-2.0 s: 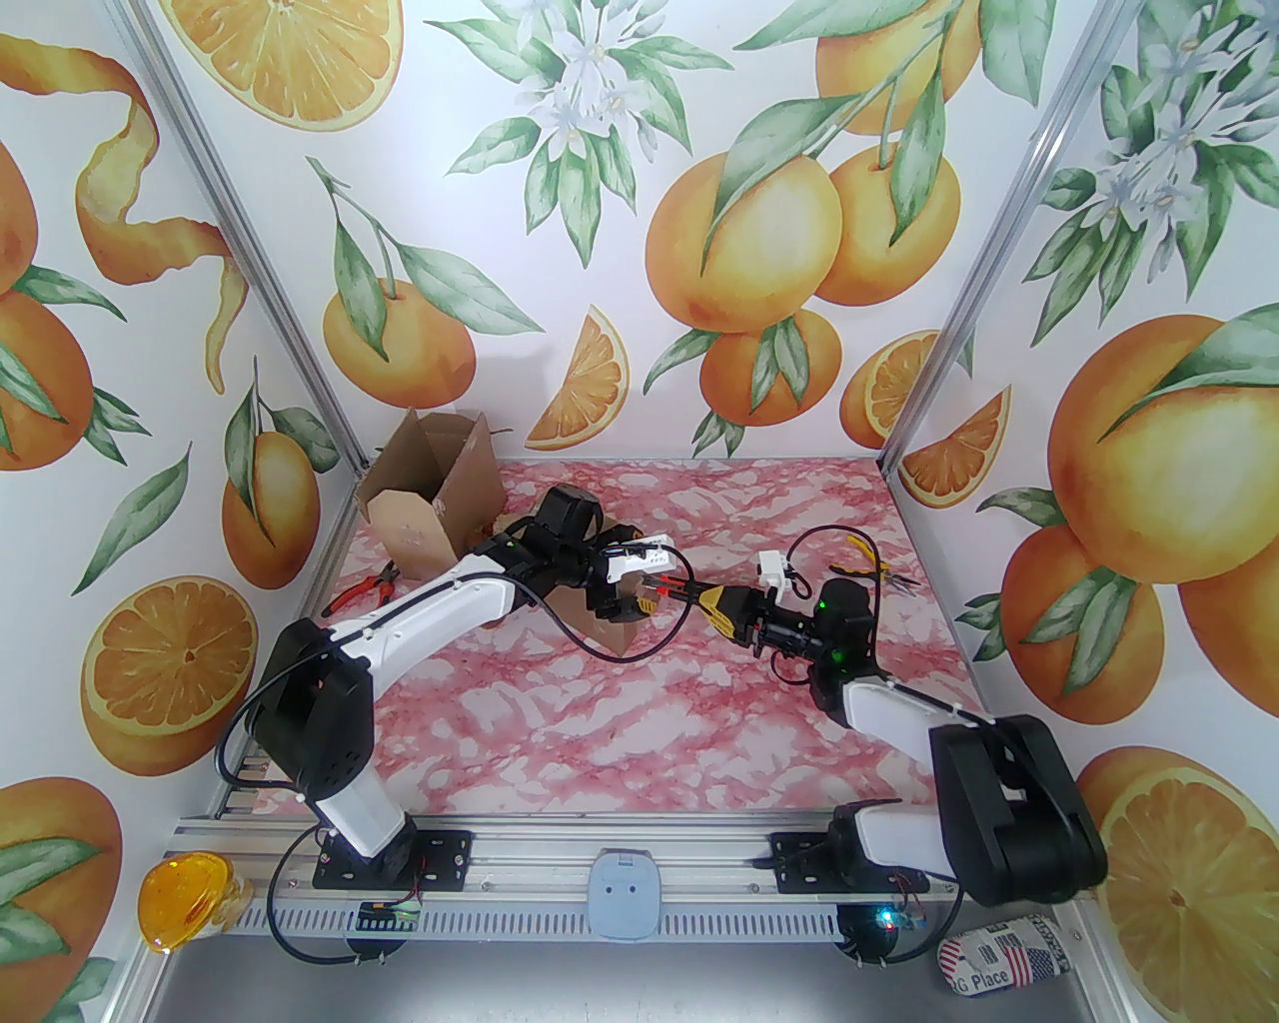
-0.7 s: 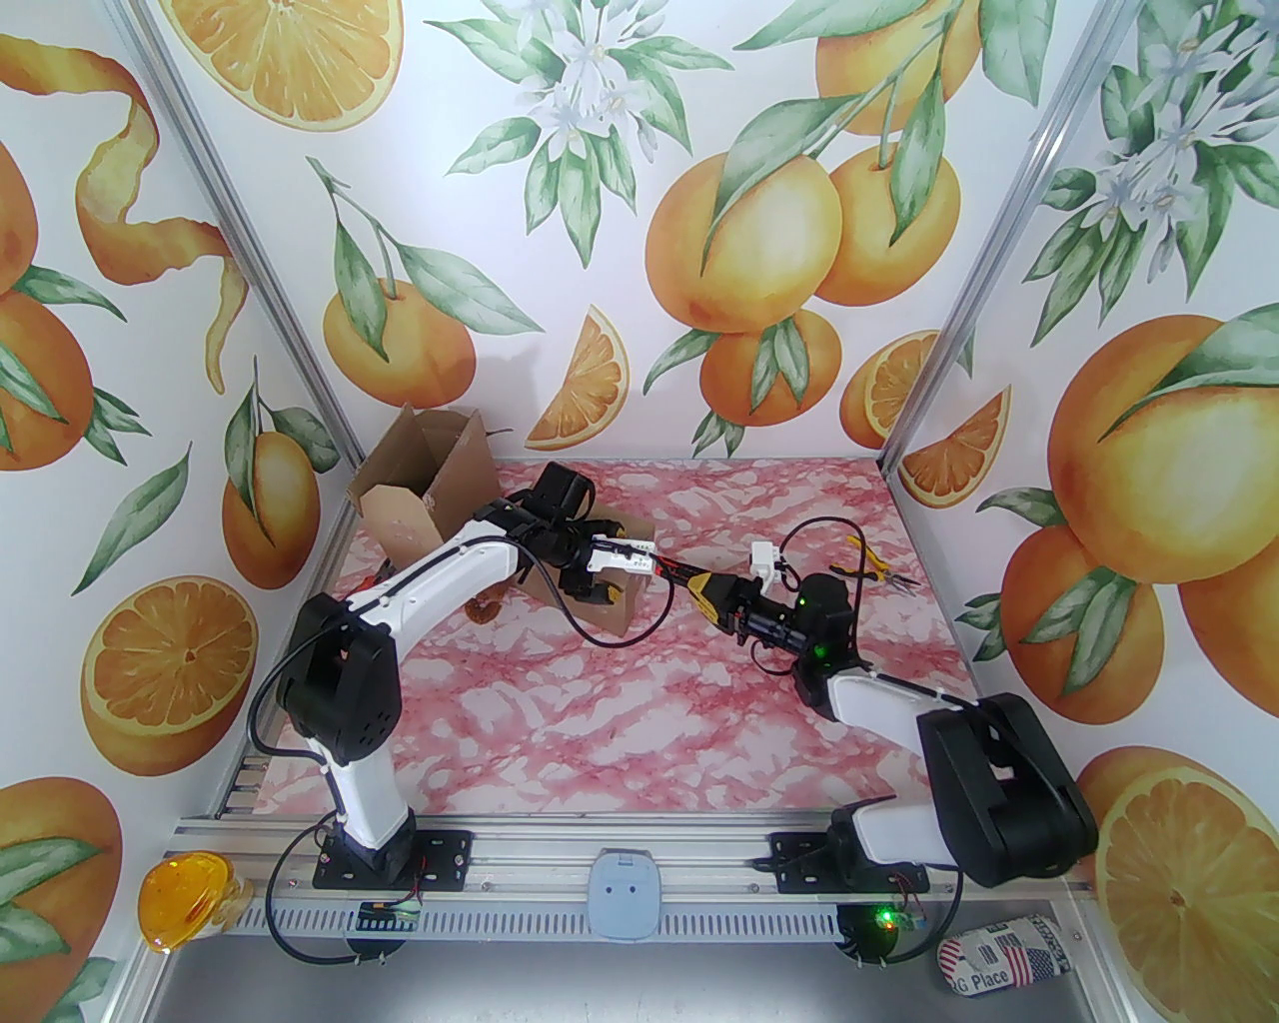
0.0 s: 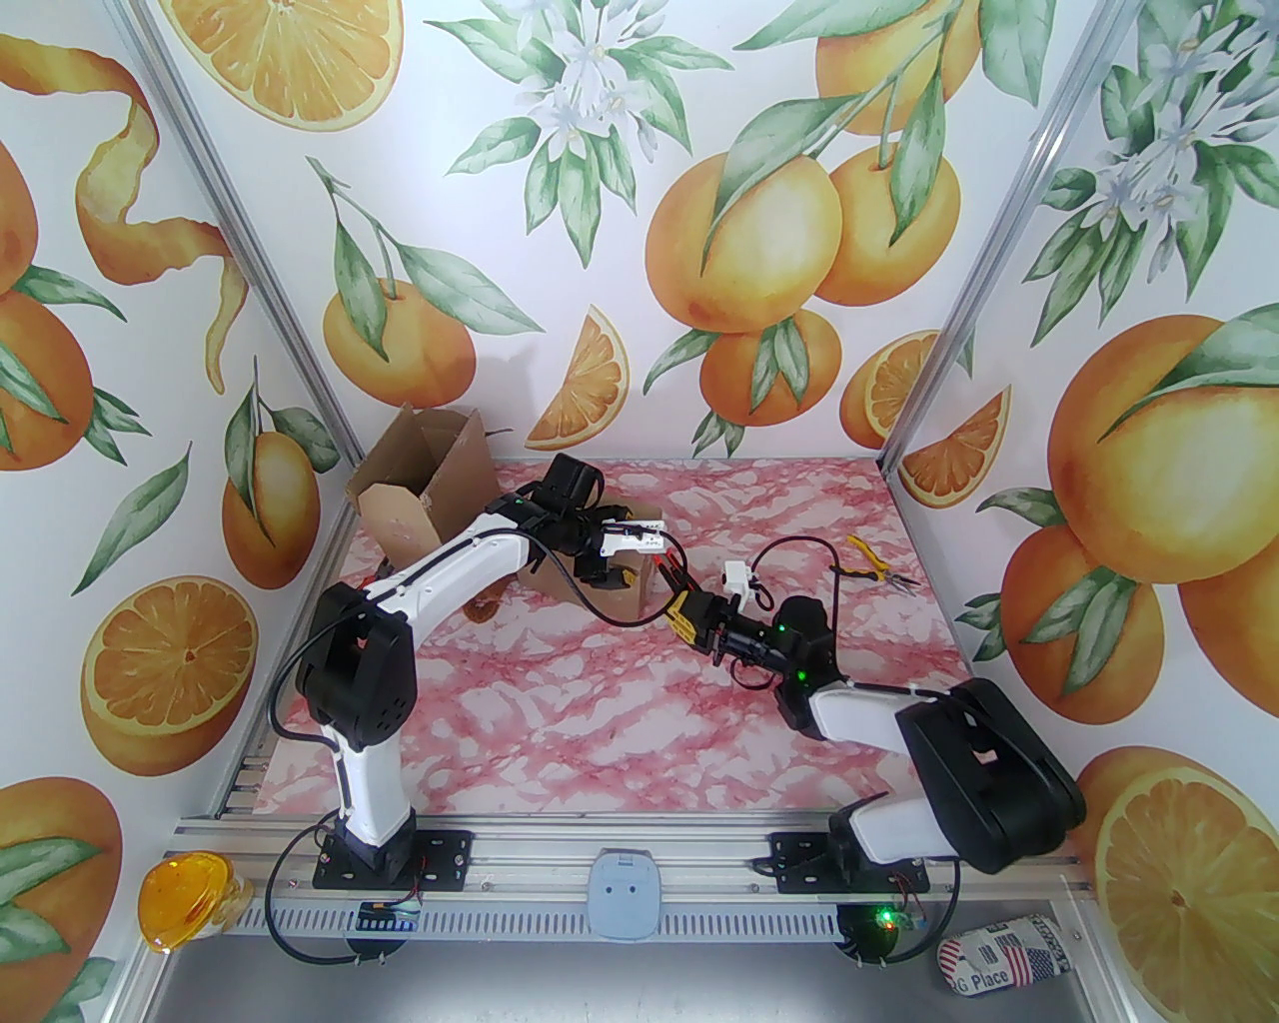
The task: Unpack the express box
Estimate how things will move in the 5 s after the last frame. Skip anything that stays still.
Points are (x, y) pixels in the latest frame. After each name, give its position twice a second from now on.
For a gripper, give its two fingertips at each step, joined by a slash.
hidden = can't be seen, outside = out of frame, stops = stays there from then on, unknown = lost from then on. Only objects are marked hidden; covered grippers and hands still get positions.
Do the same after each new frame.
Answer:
red and black utility knife: (681, 589) (683, 599) (684, 609) (697, 606) (703, 601) (687, 592) (683, 589) (681, 589) (685, 583) (705, 558) (732, 535)
left gripper: (636, 579)/(636, 515) (641, 572)/(638, 509) (645, 564)/(641, 503) (649, 558)/(643, 497) (656, 532)/(648, 483) (658, 568)/(661, 521) (657, 581)/(661, 544) (656, 583)/(658, 559) (658, 585)/(659, 565) (658, 568)/(664, 548) (685, 549)/(688, 533)
right gripper: (668, 611)/(683, 597) (662, 624)/(680, 611) (657, 637)/(676, 625) (664, 639)/(684, 627) (688, 647)/(702, 629) (682, 637)/(696, 620) (683, 630)/(696, 613) (687, 625)/(699, 607) (693, 602)/(705, 586) (709, 570)/(747, 544) (722, 537)/(750, 517)

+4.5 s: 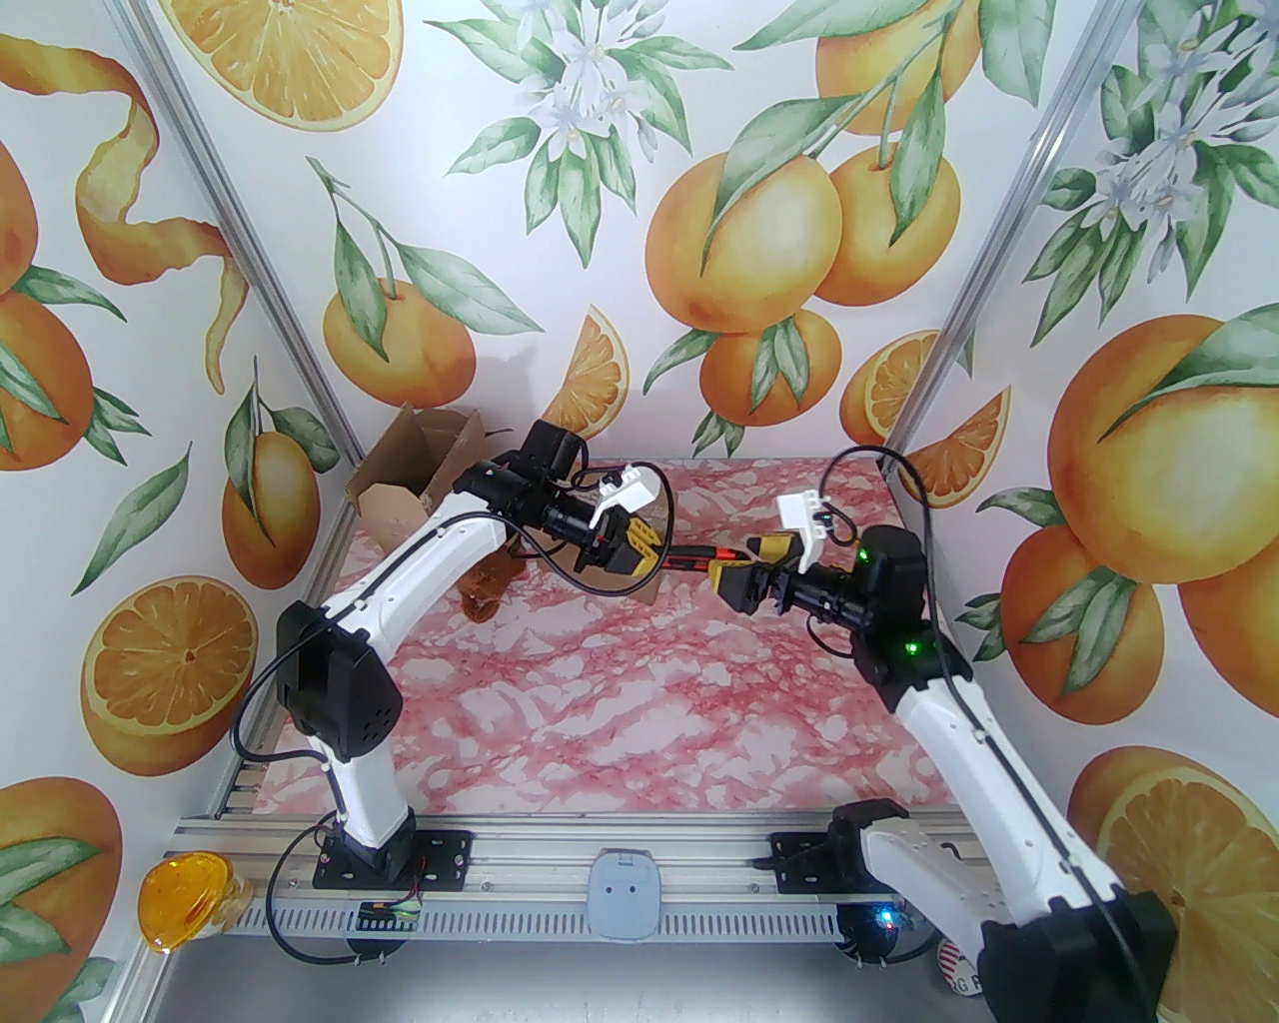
red and black utility knife: (705, 557) (732, 534) (759, 511) (771, 503) (756, 523) (740, 540) (737, 535) (729, 530) stops
left gripper: (658, 567)/(664, 548) (685, 549)/(688, 533) (713, 531)/(713, 518) (726, 523)/(720, 506) (675, 504)/(667, 483) (600, 472)/(599, 464) (588, 489)/(588, 480) stops
right gripper: (709, 569)/(747, 543) (722, 537)/(750, 517) (734, 505)/(752, 491) (741, 486)/(753, 476) (737, 501)/(749, 492) (732, 522)/(744, 512) (739, 519)/(749, 509) (732, 514)/(741, 504) stops

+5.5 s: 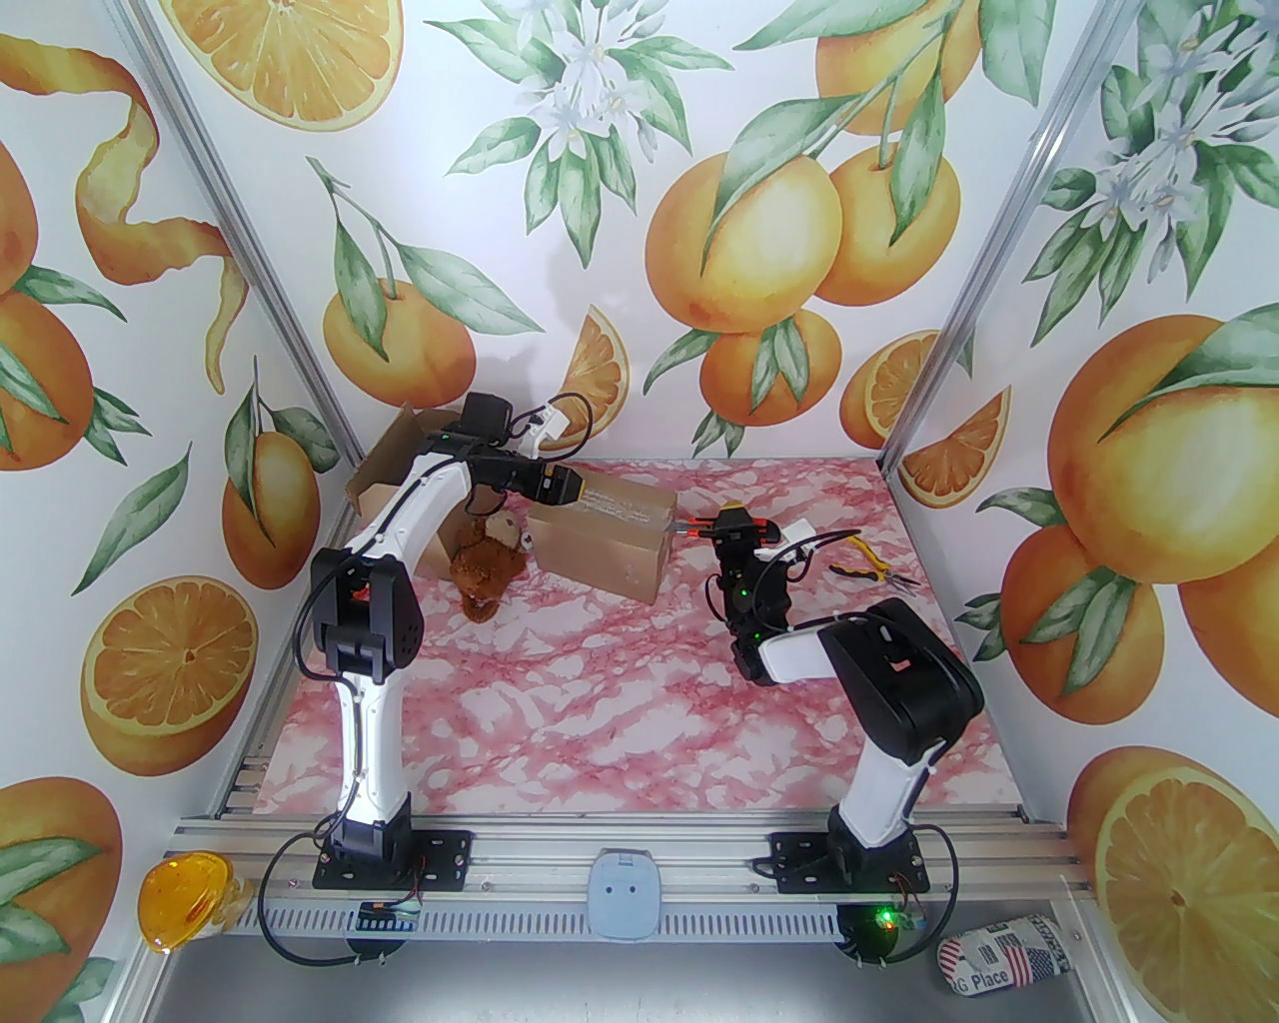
taped cardboard box: (604, 535) (602, 534) (599, 535) (592, 538) (582, 542) (572, 547) (578, 543) (602, 542) (639, 552) (639, 554) (632, 564)
red and black utility knife: (725, 527) (722, 527) (721, 527) (716, 528) (708, 530) (699, 531) (704, 527) (725, 517) (782, 503) (742, 540) (690, 540)
left gripper: (586, 490)/(586, 480) (583, 493)/(583, 483) (582, 500)/(582, 490) (574, 505)/(574, 495) (562, 507)/(562, 497) (550, 509)/(550, 499) (554, 521)/(554, 511) (575, 546)/(575, 536) (600, 555)/(600, 545) (596, 534)/(596, 524) (621, 573)/(622, 564)
right gripper: (727, 511)/(737, 501) (729, 513)/(739, 503) (729, 514)/(739, 504) (722, 514)/(732, 504) (709, 515)/(719, 505) (696, 515)/(706, 505) (701, 512)/(711, 501) (723, 504)/(733, 494) (774, 491)/(785, 481) (738, 518)/(750, 510) (689, 517)/(701, 509)

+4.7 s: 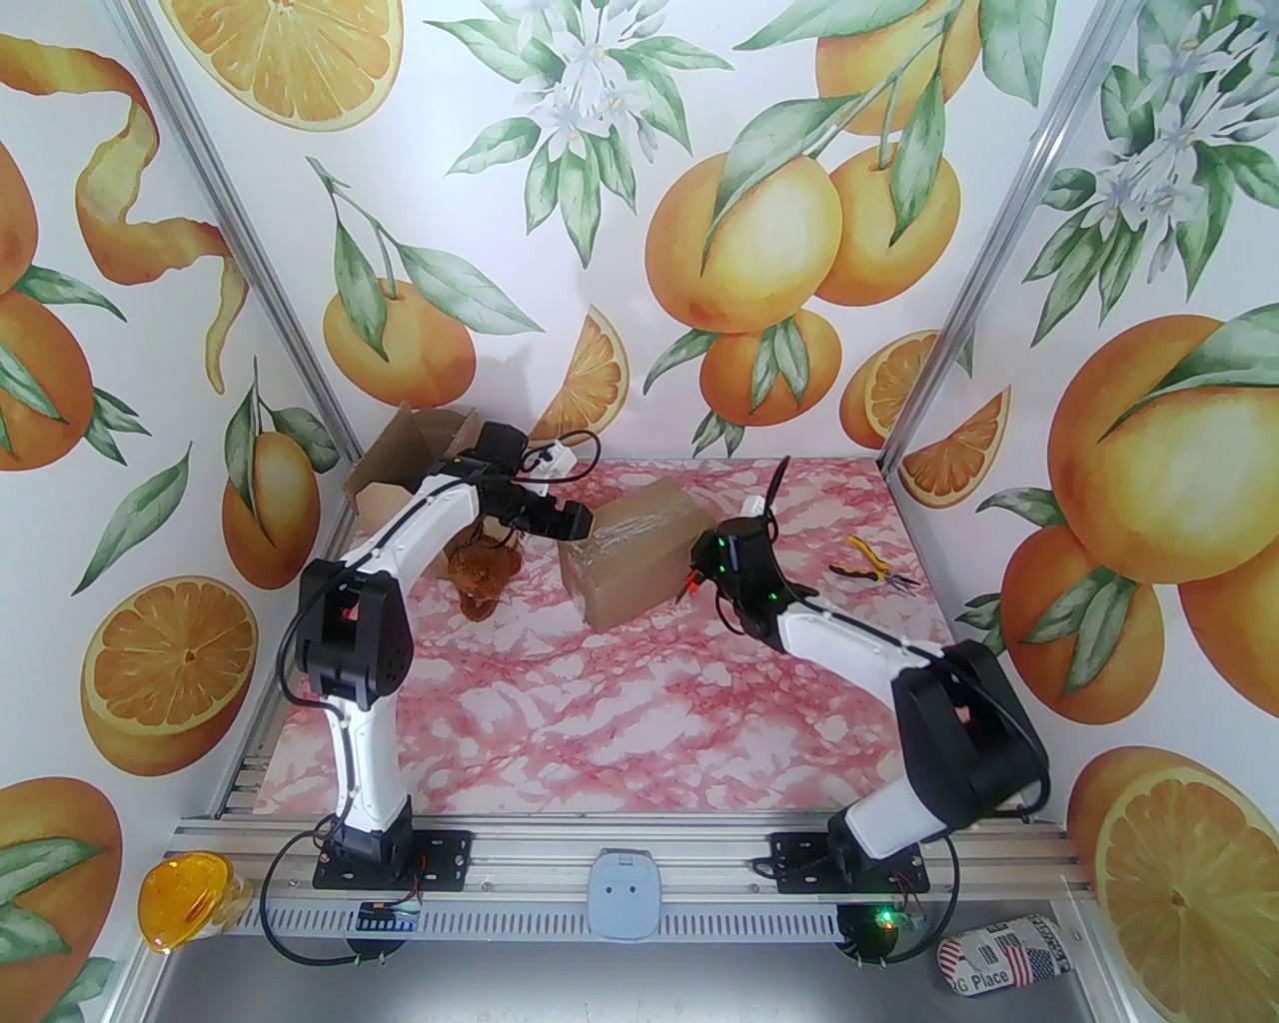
taped cardboard box: (637, 553) (627, 571) (620, 581) (618, 581) (618, 581) (616, 581) (614, 580) stops
red and black utility knife: (701, 567) (681, 521) (688, 503) (734, 528) stops
left gripper: (596, 527)/(596, 518) (638, 605)/(641, 595) (662, 641)/(667, 614) (656, 615)/(666, 547) (657, 607)/(668, 532) (658, 607)/(669, 531) (656, 609)/(663, 535) (652, 601)/(654, 529) (652, 601)/(652, 528) (655, 599)/(655, 530) (661, 597)/(660, 530)
right gripper: (703, 539)/(715, 531) (679, 502)/(690, 494) (682, 489)/(694, 480) (728, 513)/(740, 503) (742, 519)/(754, 509) stops

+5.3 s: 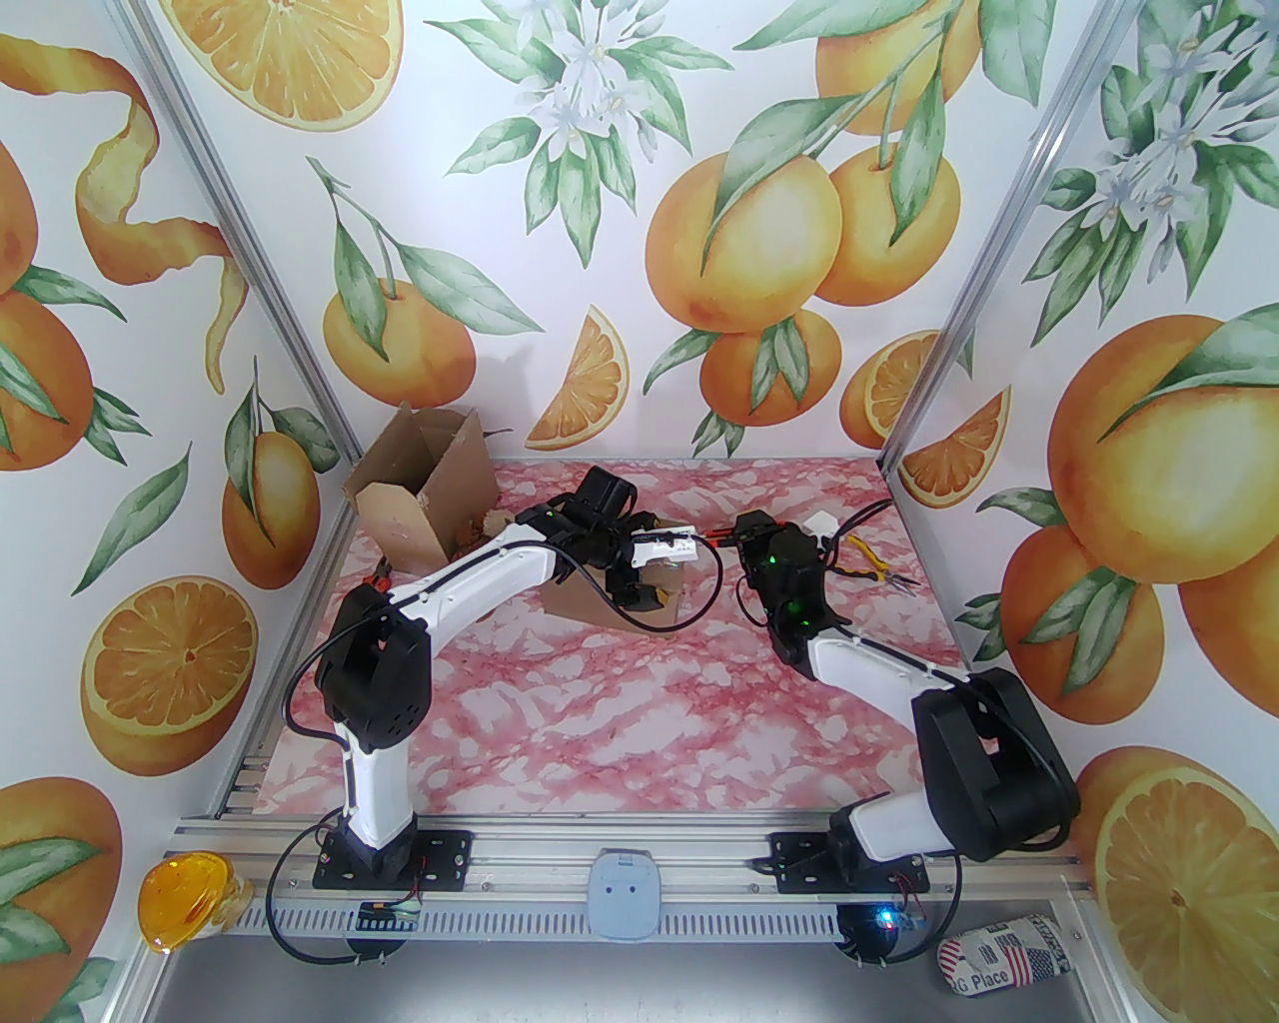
taped cardboard box: (610, 571) (611, 576) (598, 579) (584, 587) (574, 592) stops
red and black utility knife: (741, 535) (742, 539) (727, 539) (716, 543) (704, 541) stops
left gripper: (665, 595)/(664, 530) (669, 597)/(663, 529) (664, 589)/(653, 523) (651, 579)/(644, 508) (632, 556)/(624, 495) (627, 560)/(621, 519) (628, 559)/(621, 522) (628, 589)/(626, 538) (629, 619)/(631, 553) stops
right gripper: (739, 523)/(751, 514) (740, 527)/(752, 518) (725, 527)/(737, 518) (711, 529)/(724, 519) (696, 526)/(708, 516) stops

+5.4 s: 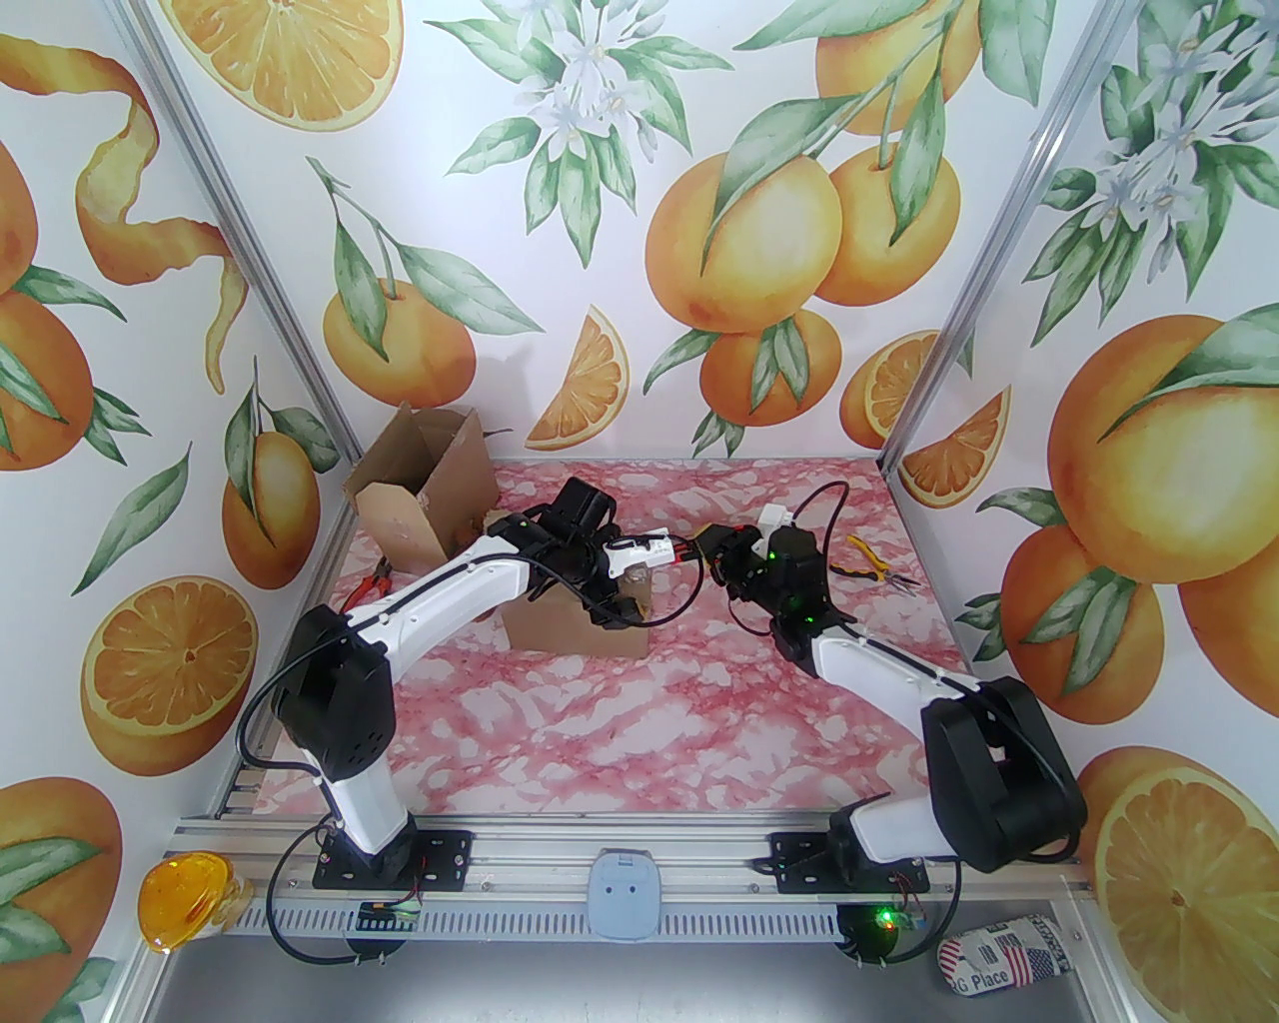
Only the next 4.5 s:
right gripper: (693, 535)/(705, 526) (691, 539)/(703, 528) (689, 542)/(701, 531) (687, 545)/(699, 533) (683, 549)/(695, 537) (679, 553)/(691, 541) (684, 556)/(696, 544) (694, 559)/(706, 547) stops

